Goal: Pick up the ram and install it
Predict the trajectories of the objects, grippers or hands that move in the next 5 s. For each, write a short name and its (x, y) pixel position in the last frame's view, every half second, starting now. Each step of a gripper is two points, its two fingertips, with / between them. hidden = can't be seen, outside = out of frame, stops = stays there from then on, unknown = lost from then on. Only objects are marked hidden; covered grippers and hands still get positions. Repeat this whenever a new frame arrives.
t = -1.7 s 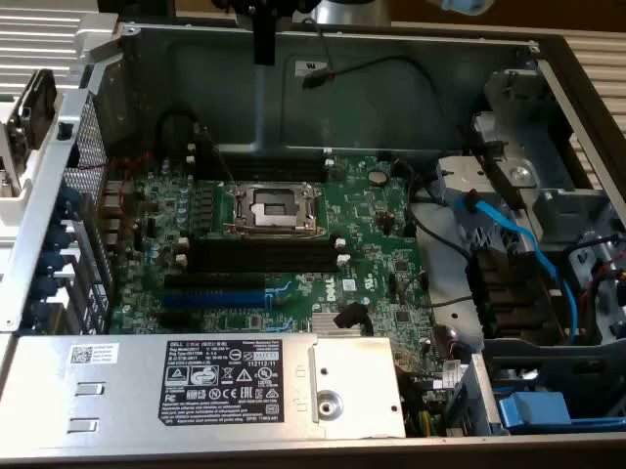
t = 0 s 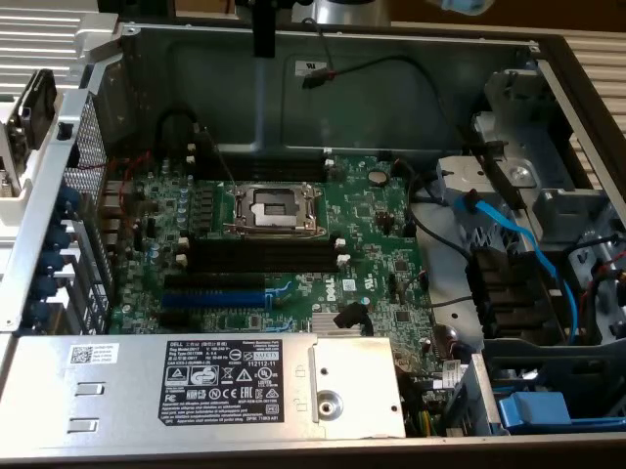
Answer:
gripper: (263, 52)/(261, 52) (259, 25)/(257, 25) (241, 13)/(240, 13) (211, 8)/(210, 8) (198, 5)/(196, 5) (178, 5)/(177, 5) (145, 4)/(144, 4) (112, 3)/(110, 3) (78, 1)/(77, 1) outside outside

